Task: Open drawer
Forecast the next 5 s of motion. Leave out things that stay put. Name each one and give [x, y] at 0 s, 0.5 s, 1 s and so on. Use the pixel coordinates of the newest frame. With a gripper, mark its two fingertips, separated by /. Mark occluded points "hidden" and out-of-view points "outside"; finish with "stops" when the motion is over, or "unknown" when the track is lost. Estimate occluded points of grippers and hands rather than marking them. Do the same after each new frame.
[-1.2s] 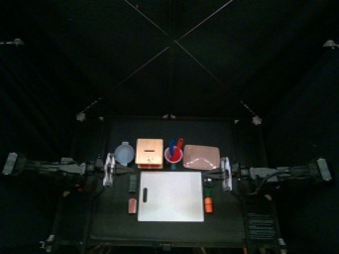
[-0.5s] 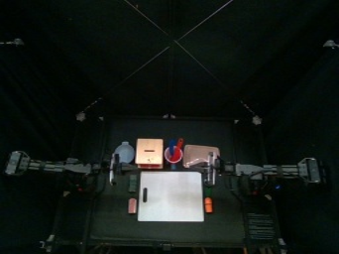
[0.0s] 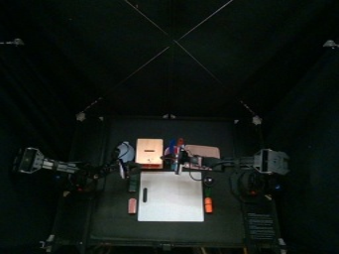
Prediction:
wooden drawer with red front: [150, 157] [150, 157] [150, 157] [150, 157] [150, 157] [150, 157] [150, 157] [150, 159] [149, 163] [149, 168] [150, 169]
left gripper: [141, 168]/[141, 171] [142, 167]/[142, 173] [143, 166]/[143, 173] [147, 168]/[146, 173] [151, 167]/[151, 172] [152, 165]/[152, 169] [153, 166]/[153, 168] [153, 168]/[153, 170] [152, 174]/[152, 176] [152, 180]/[152, 181] [153, 182]/[153, 183]
right gripper: [160, 156]/[160, 160] [145, 152]/[145, 155] stops

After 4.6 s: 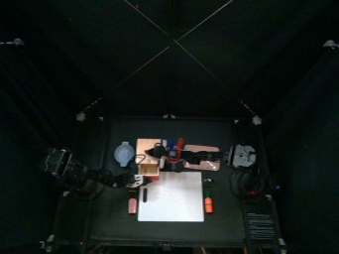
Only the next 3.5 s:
left gripper: [152, 180]/[152, 182] [154, 182]/[154, 183] [154, 183]/[154, 185] [154, 184]/[154, 186] [155, 185]/[155, 187] [156, 186]/[156, 189] [153, 187]/[152, 190] [147, 188]/[146, 192]

